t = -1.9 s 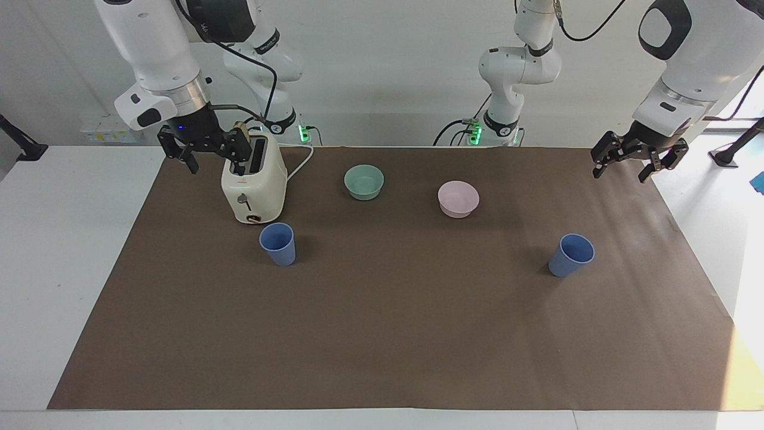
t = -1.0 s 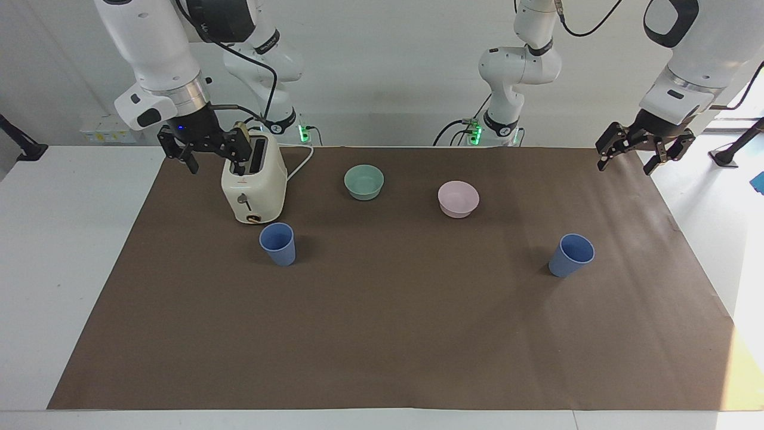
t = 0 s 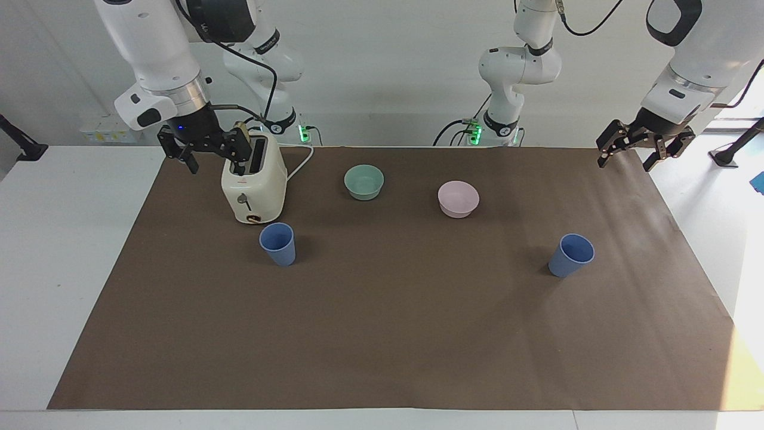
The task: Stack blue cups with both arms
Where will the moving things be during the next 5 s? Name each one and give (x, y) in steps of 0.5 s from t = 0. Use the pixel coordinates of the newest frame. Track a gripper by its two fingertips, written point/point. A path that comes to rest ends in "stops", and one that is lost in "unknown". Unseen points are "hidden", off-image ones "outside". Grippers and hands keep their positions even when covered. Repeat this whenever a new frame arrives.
blue plastic cup: (571, 256) (571, 256) (571, 256) (571, 256) (571, 256) (571, 256) (571, 256) (567, 255) (519, 256) (457, 254) (419, 249)
robot's left gripper: (604, 165)/(647, 167) (605, 165)/(648, 167) (607, 168)/(650, 171) (603, 185)/(646, 187) (598, 212)/(638, 215) (583, 238)/(619, 241) (579, 255)/(601, 256) (586, 254)/(587, 255) (542, 255)/(543, 255) (469, 254)/(470, 254) (431, 248)/(435, 248)

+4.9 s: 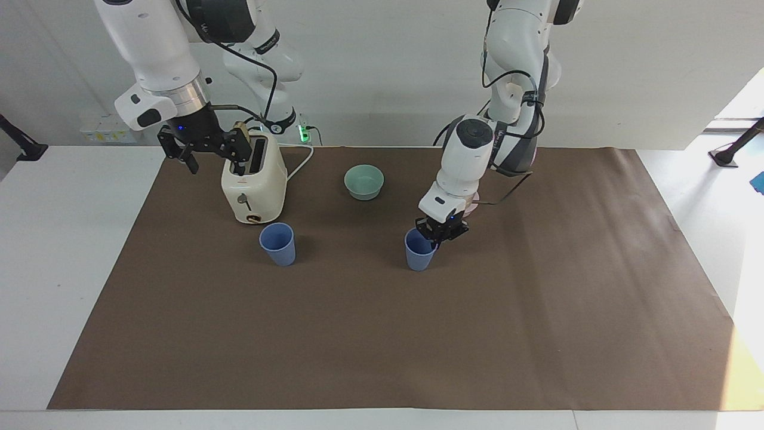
blue plastic cup: (278, 244) (278, 244) (278, 244) (278, 244) (278, 244) (279, 244) (281, 242) (321, 227) (380, 218) (418, 216) (429, 222)
robot's left gripper: (435, 248)/(436, 248) (430, 248)/(455, 248) (509, 219)/(546, 220) (575, 200)/(614, 203) (597, 189)/(639, 191) (592, 174)/(633, 177) stops
robot's right gripper: (197, 170)/(240, 172) (197, 170)/(240, 173) (202, 192)/(243, 195) (228, 227)/(264, 228) (239, 237)/(273, 238) (256, 238)/(276, 238) (266, 240)/(267, 240) (299, 223)/(301, 223) (362, 208)/(364, 208) (408, 203)/(410, 203) (413, 212)/(415, 212)

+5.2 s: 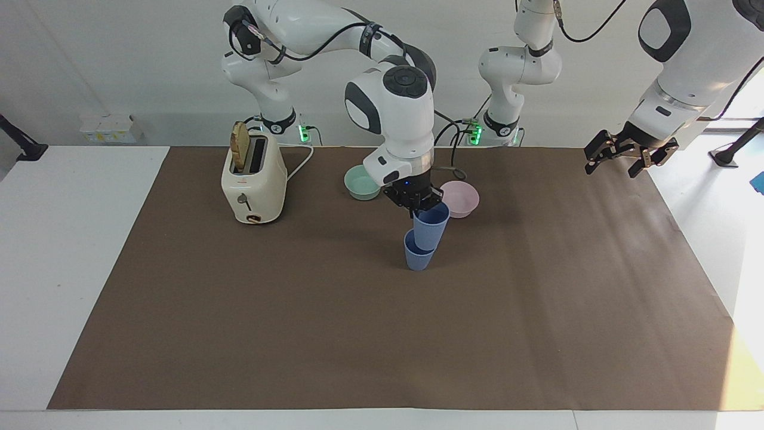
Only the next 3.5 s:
blue plastic cup: (430, 226) (423, 232) (423, 240) stops
robot's right gripper: (413, 216)/(415, 216) (406, 221)/(408, 221) (406, 228)/(412, 229) (382, 222)/(414, 230) (309, 192)/(349, 201) (261, 153)/(306, 160) (222, 170)/(265, 174) (212, 177)/(256, 180)

